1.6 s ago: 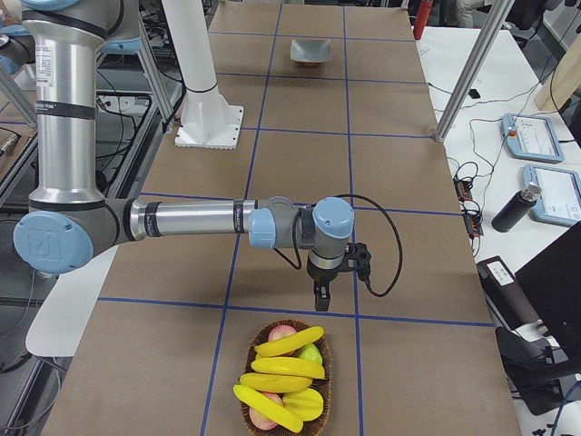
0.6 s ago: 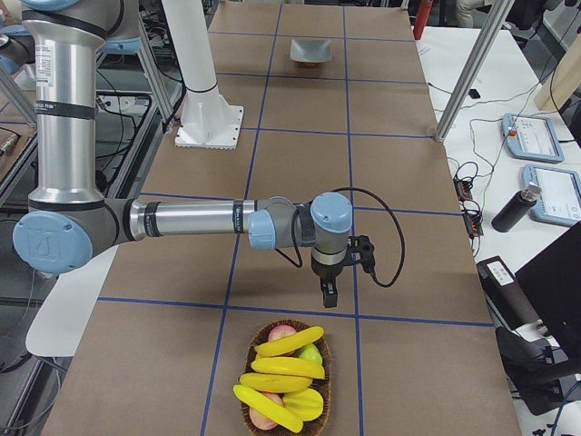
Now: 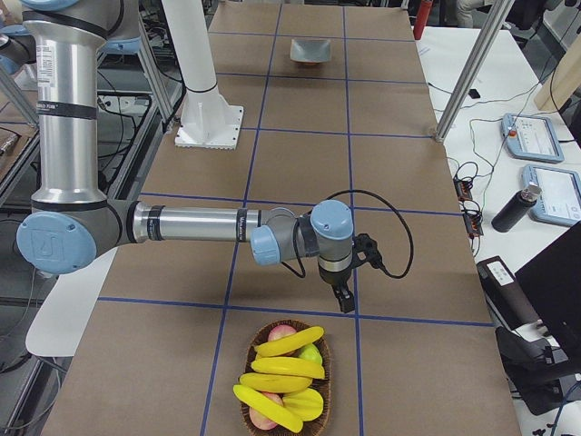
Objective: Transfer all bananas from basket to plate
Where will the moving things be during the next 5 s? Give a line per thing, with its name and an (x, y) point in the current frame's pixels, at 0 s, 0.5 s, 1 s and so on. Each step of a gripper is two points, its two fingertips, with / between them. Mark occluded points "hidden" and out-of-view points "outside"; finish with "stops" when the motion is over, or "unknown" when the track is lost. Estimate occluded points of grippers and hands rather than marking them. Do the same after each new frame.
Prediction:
yellow banana: (290, 342) (290, 342) (290, 342) (289, 342) (288, 343) (290, 337) (295, 324) (300, 311) (311, 283) (332, 230) (352, 177)
robot's right gripper: (330, 279)/(344, 308) (315, 294)/(330, 322) (304, 310)/(317, 337) (298, 324)/(309, 346) (297, 329)/(309, 352) (295, 334)/(304, 354) (298, 334)/(304, 348) (306, 320)/(312, 334) (319, 278)/(324, 293) (353, 230)/(356, 244) (364, 171)/(364, 183)

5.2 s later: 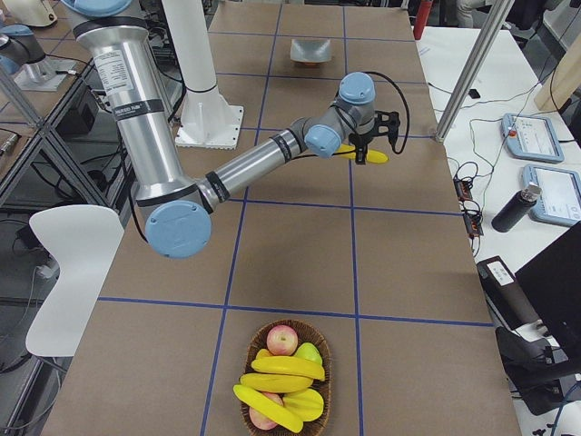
yellow banana: (361, 154) (349, 121) (337, 89) (329, 77) (322, 66) (317, 62) (314, 59) (313, 58) (312, 57) hidden hidden
robot's left gripper: outside (336, 7)/(329, 10) (328, 31)/(319, 29) (315, 47)/(303, 41) (305, 54)/(292, 47) (299, 59)/(286, 51) (298, 60)/(285, 52) (294, 62)/(285, 57) (291, 62)/(285, 58) (292, 63)/(286, 60) (301, 55)/(296, 54)
robot's right gripper: (363, 150)/(362, 161) (351, 109)/(349, 120) (337, 85)/(335, 96) (327, 70)/(327, 81) (322, 62)/(321, 72) (317, 56)/(316, 67) (313, 55)/(312, 66) (312, 52)/(312, 63) (312, 47)/(311, 65) (319, 49)/(318, 72) (335, 83)/(334, 105)

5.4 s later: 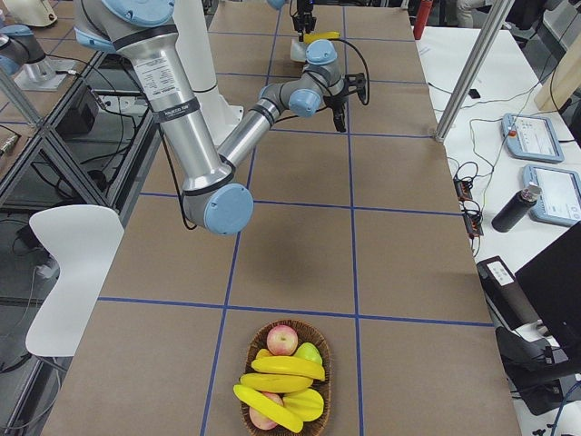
yellow banana: (320, 36) (320, 37) (317, 40) (313, 45) (309, 50) stops
yellow banana: (288, 366) (288, 366) (288, 366) (288, 366) (288, 366) (288, 366) (288, 366) (288, 366) (288, 366) (288, 366) (300, 356)
robot's left gripper: (305, 45)/(300, 45) (306, 42)/(301, 44) (308, 43)/(303, 46) (308, 44)/(303, 47) (310, 41)/(301, 47) (312, 38)/(301, 44) stops
robot's right gripper: (342, 110)/(343, 130) (345, 155)/(351, 175) (338, 196)/(350, 216) (329, 218)/(342, 240) (318, 237)/(331, 261) (304, 268)/(316, 296) (301, 313)/(307, 347) (309, 345)/(314, 380) (304, 353)/(308, 382) (294, 357)/(297, 386) (301, 357)/(303, 374)

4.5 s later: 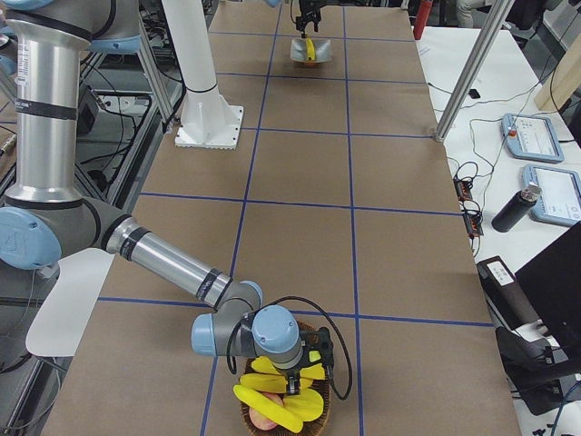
yellow banana: (288, 366) (300, 355) (315, 329) (335, 269) (356, 208) (355, 154) (348, 102) (336, 80) (322, 64) (318, 60) (317, 56)
robot's left gripper: (314, 35)/(302, 41) (314, 35)/(302, 41) (314, 35)/(302, 41) (317, 37)/(305, 43) (326, 41)/(317, 45) (325, 51)/(320, 49) (315, 57)/(309, 52) (308, 60)/(300, 54) (305, 61)/(296, 54) (303, 61)/(295, 54) (300, 62)/(297, 59)
robot's right gripper: (294, 357)/(297, 386) (301, 357)/(303, 373) (324, 330)/(327, 346) (348, 272)/(351, 286) (361, 202)/(362, 215) (366, 142)/(364, 154) (351, 93)/(349, 104) (331, 69)/(329, 80) (319, 58)/(318, 69) (317, 53)/(316, 65) (317, 47)/(315, 59)

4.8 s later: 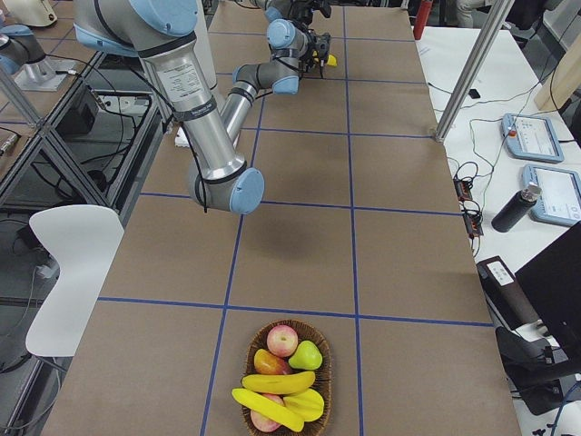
yellow banana: (318, 58) (316, 53) (314, 47) (313, 42) (314, 40) (316, 37) (313, 44) (309, 48) (305, 51) stops
robot's left gripper: (301, 62)/(296, 59) (300, 62)/(297, 60) (297, 59)/(294, 57) (301, 49)/(297, 49) (303, 43)/(297, 44) (308, 41)/(302, 42) (305, 46)/(299, 48) (306, 46)/(295, 50) (314, 37)/(299, 43) (316, 34)/(303, 38) (317, 35)/(304, 38)
robot's right gripper: (317, 51)/(316, 63) (318, 41)/(317, 62) (332, 68)/(329, 92) (340, 104)/(339, 126) (345, 135)/(347, 157) (348, 155)/(351, 178) (350, 158)/(353, 181) (351, 158)/(354, 181) (350, 163)/(354, 186) (344, 206)/(352, 232) (321, 289)/(331, 321)

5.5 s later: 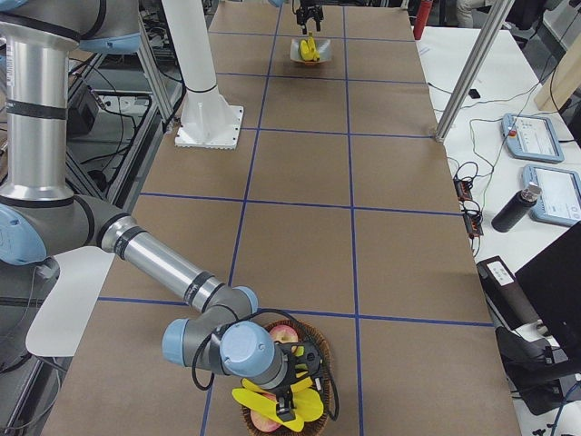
long yellow banana: (268, 409) (268, 409) (268, 411) (290, 389) (320, 359) (345, 317) (352, 227) (359, 138) (336, 95) (322, 72) (316, 64)
robot's left gripper: (316, 35)/(304, 38) (314, 35)/(301, 37) (313, 35)/(299, 36) (312, 35)/(299, 36) (312, 35)/(299, 37) (313, 39)/(303, 37) (317, 39)/(310, 34) (325, 43)/(321, 36) (330, 45)/(330, 35) (328, 52)/(328, 41) (319, 60)/(318, 50)
robot's right gripper: (287, 365)/(293, 405) (266, 394)/outside (267, 397)/(261, 430) (278, 398)/(275, 416) (304, 379)/(302, 397) (345, 305)/(343, 321) (356, 201)/(356, 214) (357, 132)/(359, 143) (334, 86)/(335, 96) (309, 59)/(311, 69) (301, 50)/(303, 59)

